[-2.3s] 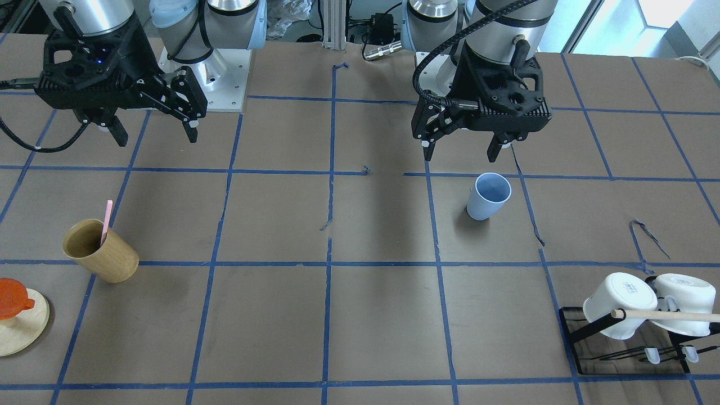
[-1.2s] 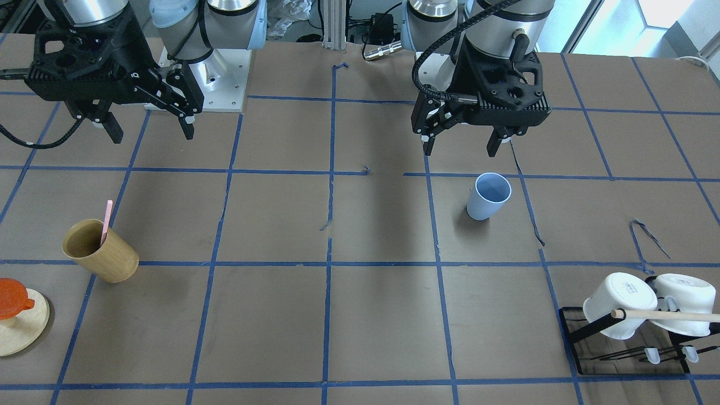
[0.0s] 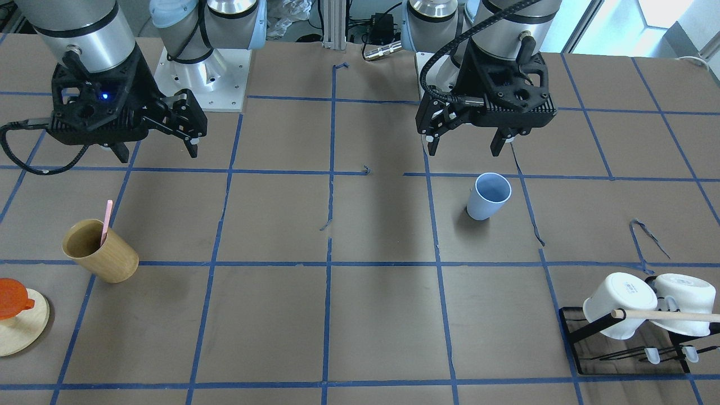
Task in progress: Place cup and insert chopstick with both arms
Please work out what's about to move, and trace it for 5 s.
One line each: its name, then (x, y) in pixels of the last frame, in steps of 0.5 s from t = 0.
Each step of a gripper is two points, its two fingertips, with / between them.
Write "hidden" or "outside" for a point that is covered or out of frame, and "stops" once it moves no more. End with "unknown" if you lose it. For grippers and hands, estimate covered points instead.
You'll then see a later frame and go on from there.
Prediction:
light blue cup: (488, 196) (488, 196) (488, 196) (488, 196) (485, 199) (471, 210) (449, 232) (397, 286) (355, 322) (323, 336) (318, 337)
robot's left gripper: (491, 153)/(433, 153) (488, 171)/(438, 172) (491, 186)/(450, 187) (484, 186)/(451, 186) (471, 187)/(463, 187) (475, 194)/(473, 194) (432, 213)/(431, 213) (376, 259)/(374, 259) (336, 316)/(334, 316) (315, 324)/(313, 324) (327, 320)/(299, 324)
robot's right gripper: (193, 154)/(130, 158) (188, 174)/(137, 175) (147, 191)/(91, 185) (137, 196)/(76, 188) (152, 204)/(98, 201) (149, 204)/(97, 204) (133, 207)/(83, 208) (115, 211)/(88, 213) (115, 214)/(90, 215) (106, 216)/(94, 216) (97, 216)/(91, 217)

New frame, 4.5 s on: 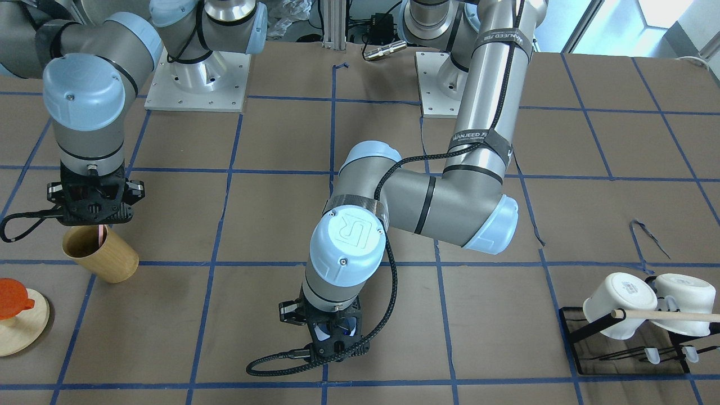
pink chopstick: (101, 235) (97, 234) (95, 225) (93, 213) (143, 242) (199, 268) (246, 277) (293, 286) (318, 293) (318, 298) (318, 304)
robot's left gripper: (315, 324)/(313, 324) (326, 320)/(300, 324) (369, 268)/(316, 275) (432, 163)/(375, 165) (481, 128)/(427, 127) (492, 134)/(438, 127) (498, 137)/(443, 130) stops
robot's right gripper: (107, 216)/(94, 216) (97, 216)/(91, 217) (66, 207)/(59, 208) (74, 185)/(66, 186) (126, 208)/(119, 209) (196, 241)/(190, 241) (273, 245)/(267, 244) (310, 262)/(304, 261) (316, 278)/(310, 277) (318, 287)/(311, 286) (323, 287)/(301, 284)

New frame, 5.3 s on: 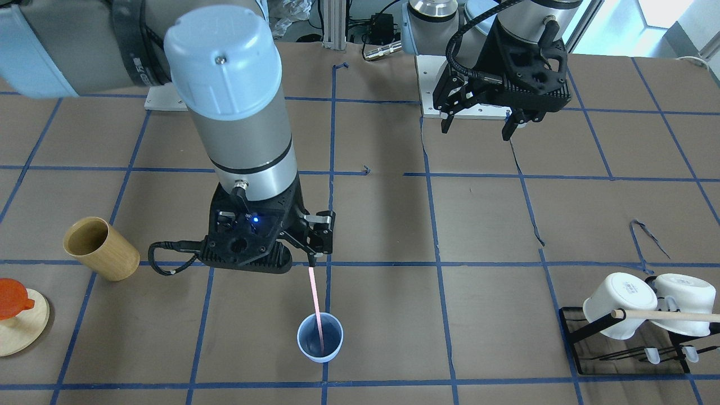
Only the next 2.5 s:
robot's right gripper: (311, 261)/(261, 256) (210, 178)/(157, 178) (192, 116)/(128, 120) (189, 135)/(124, 140) (195, 143)/(130, 149) (199, 135)/(134, 142)

